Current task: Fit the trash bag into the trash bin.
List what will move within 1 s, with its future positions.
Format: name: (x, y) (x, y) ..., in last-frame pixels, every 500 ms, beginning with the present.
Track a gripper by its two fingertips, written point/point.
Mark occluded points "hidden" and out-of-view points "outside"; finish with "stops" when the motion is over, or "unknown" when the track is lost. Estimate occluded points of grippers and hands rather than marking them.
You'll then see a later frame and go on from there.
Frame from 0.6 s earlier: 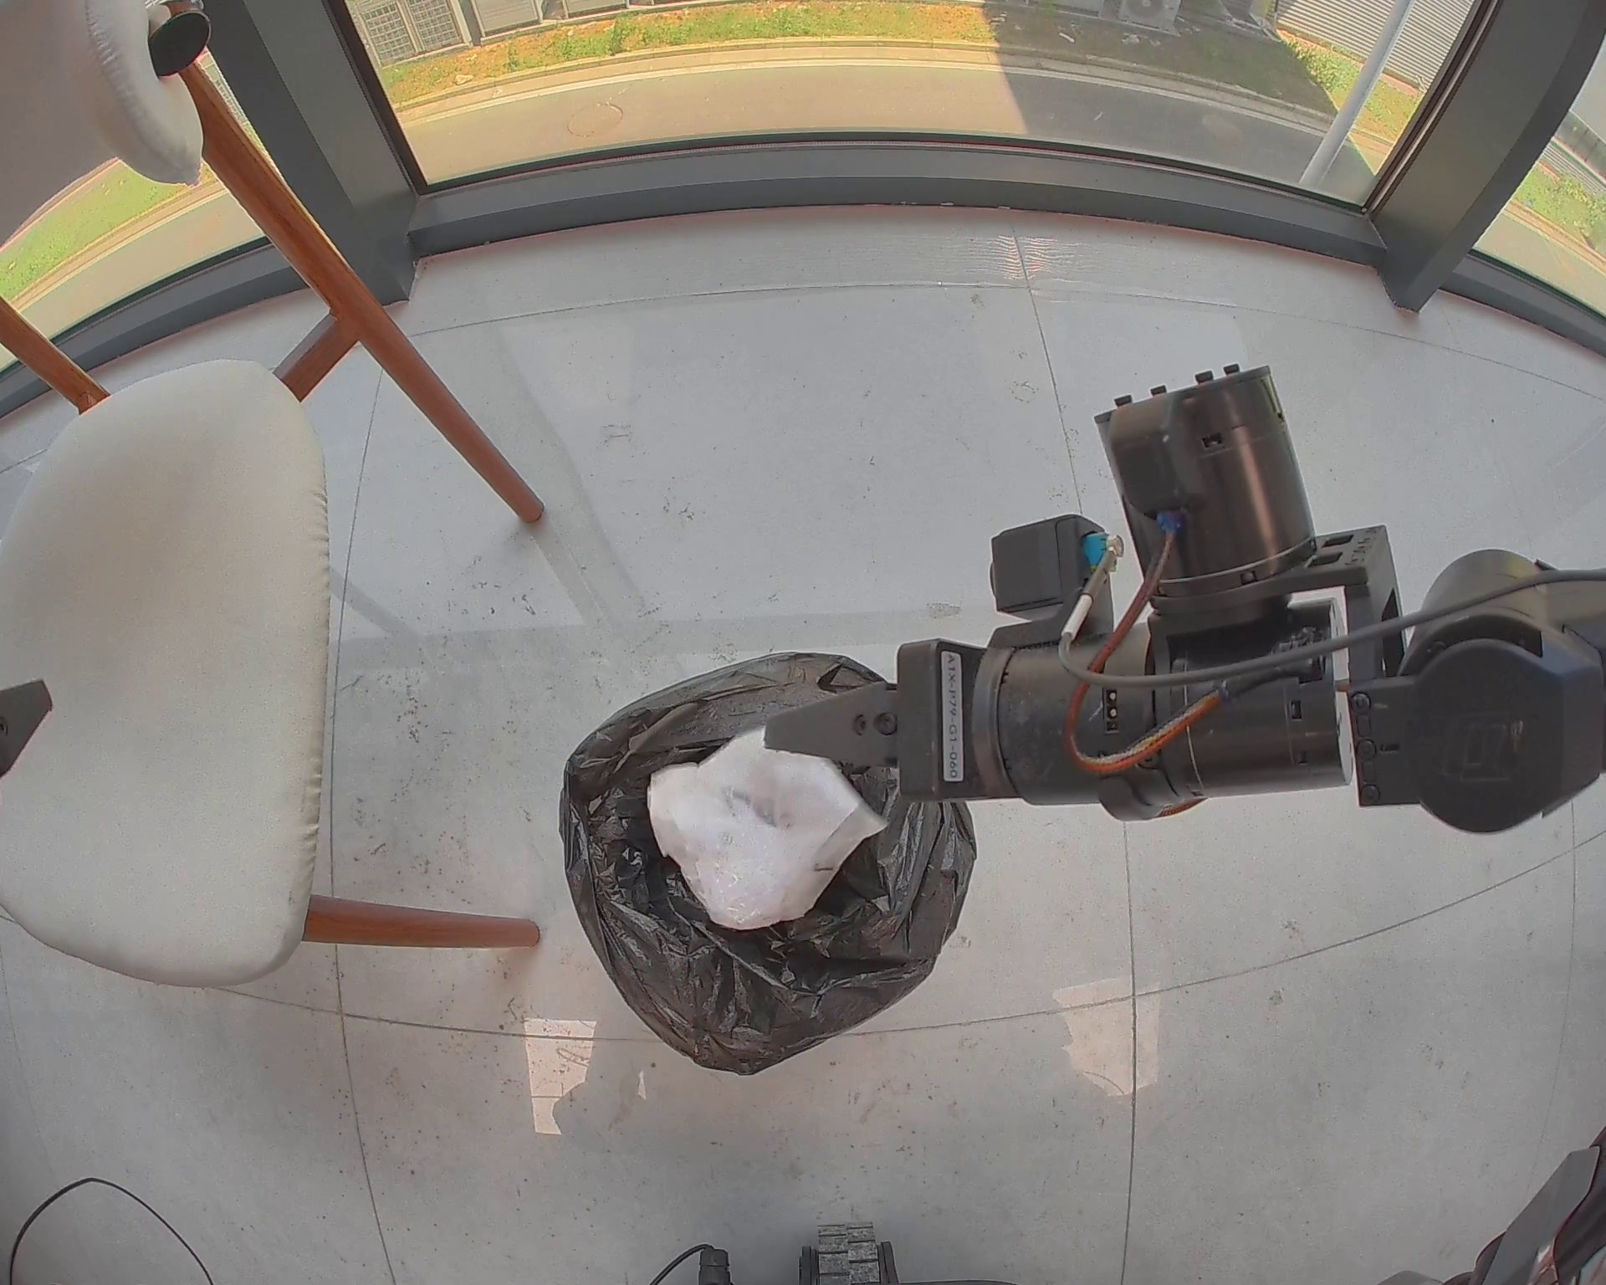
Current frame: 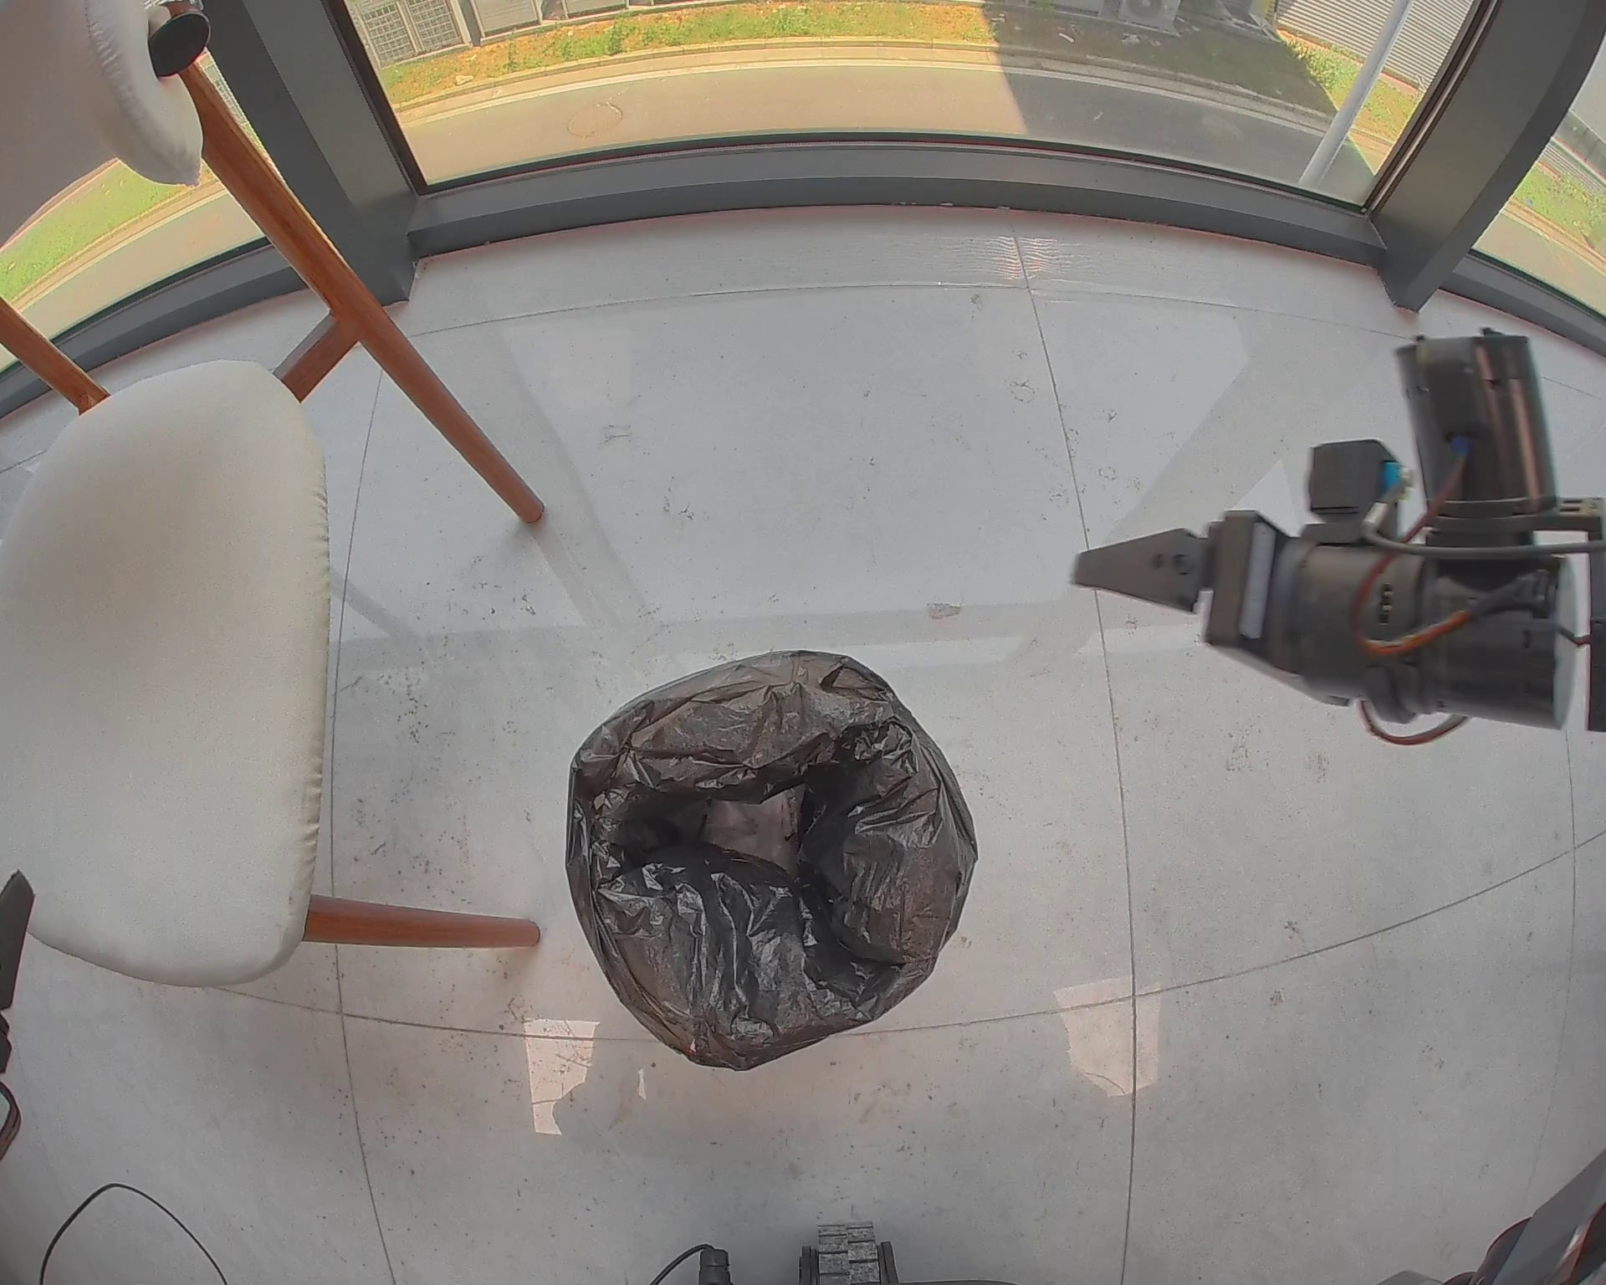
robot's left gripper: outside/(18, 887) outside/(27, 1002) (38, 1040)/(110, 1061)
robot's right gripper: (1088, 578)/(1210, 637) (1504, 684)/(1571, 747) (1549, 994)/outside

